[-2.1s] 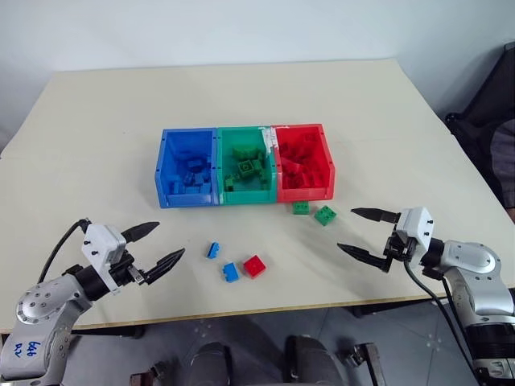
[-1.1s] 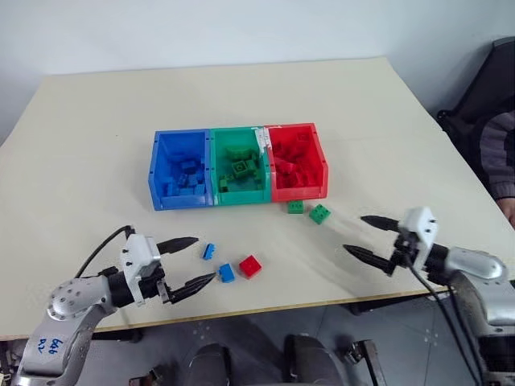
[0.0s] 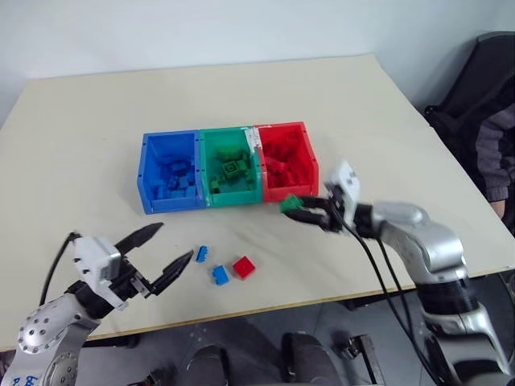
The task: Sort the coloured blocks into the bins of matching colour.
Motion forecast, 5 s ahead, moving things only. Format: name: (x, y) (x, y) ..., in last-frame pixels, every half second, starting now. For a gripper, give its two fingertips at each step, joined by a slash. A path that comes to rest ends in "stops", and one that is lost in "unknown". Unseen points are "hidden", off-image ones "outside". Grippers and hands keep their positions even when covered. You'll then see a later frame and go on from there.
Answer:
green block: (291, 204) (240, 179) (236, 184) (237, 184) (238, 183) (238, 184) hidden hidden hidden (240, 183) (245, 183)
green block: (287, 207) (289, 207) (290, 207) (291, 207) (289, 207) (289, 211) (244, 190) (220, 174) (232, 179) (244, 181) (249, 180)
left gripper: (163, 223)/(194, 250) (148, 242)/(181, 265) (168, 240)/(195, 266) (203, 232)/(220, 263) (190, 242)/(210, 274) (186, 238)/(208, 271) (166, 246)/(192, 274) (151, 249)/(178, 276) (147, 243)/(172, 272) (157, 237)/(179, 266) (201, 242)/(219, 270)
right gripper: (296, 198)/(283, 212) (246, 156)/(227, 180) (272, 170)/(251, 197) (323, 203)/(302, 228) (291, 204)/(269, 217) (294, 205)/(281, 212) (249, 183)/(235, 197) (249, 179)/(239, 203) (302, 204)/(298, 237) (336, 220)/(334, 261) (340, 227)/(337, 269)

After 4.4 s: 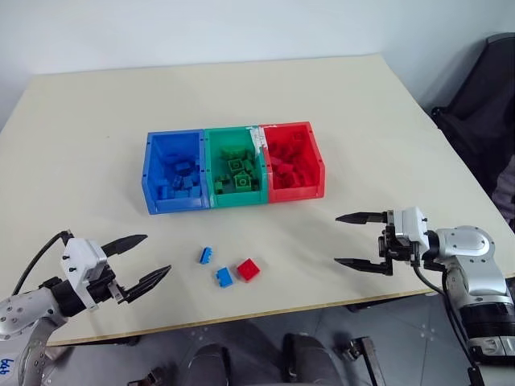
green block: (239, 183) (244, 183) (249, 183) (252, 183) (256, 183) (256, 183) (251, 183) stops
green block: (243, 181) (248, 180) (253, 180) (256, 179) (260, 179) (259, 179) (255, 179) stops
red block: (248, 270) (252, 269) (255, 267) (266, 249) (288, 165) (304, 167) (303, 172) stops
blue block: (224, 277) (227, 276) (231, 274) (233, 273) (235, 273) (235, 273) (232, 274) (231, 273) (231, 273) (230, 272) (232, 266)
narrow blue block: (206, 256) hidden hidden hidden (220, 250) (219, 251) (215, 252) (214, 252) (214, 252) (212, 253) hidden
left gripper: (148, 236)/(171, 265) (192, 241)/(211, 269) (236, 246)/(251, 273) (263, 239)/(274, 258) (283, 155)/(295, 170) (294, 129)/(311, 157) (235, 170)/(254, 202) (159, 229)/(180, 262) (178, 239)/(195, 275) (229, 252)/(240, 285) (237, 259)/(244, 276)
right gripper: (336, 219)/(334, 259) (340, 226)/(336, 268) (344, 233)/(339, 276) (347, 233)/(338, 275) (394, 208)/(364, 233) (400, 197)/(363, 218) (364, 199)/(341, 229) (331, 211)/(324, 249) (336, 223)/(333, 265) (347, 239)/(344, 281) (347, 240)/(341, 283)

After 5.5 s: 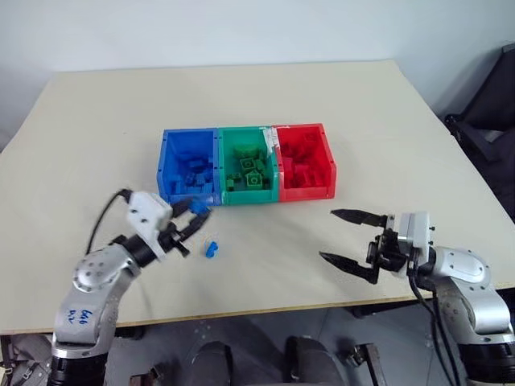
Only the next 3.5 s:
blue block: (198, 207) (169, 155) (182, 171) (185, 171) stops
narrow blue block: (212, 249) (209, 251) (205, 253) (208, 252) (208, 252) (196, 221) (178, 169) (167, 150)
left gripper: (193, 199)/(211, 211) (158, 148)/(178, 160) (136, 180)/(166, 203) (126, 222)/(153, 251) (179, 233)/(205, 257) (186, 209)/(205, 225) (173, 165)/(186, 173) (163, 150)/(173, 153)
right gripper: (331, 211)/(319, 253) (329, 196)/(314, 234) (325, 202)/(313, 242) (321, 213)/(318, 255) (342, 228)/(339, 270) (347, 222)/(339, 262) (345, 203)/(329, 240) (345, 193)/(325, 228)

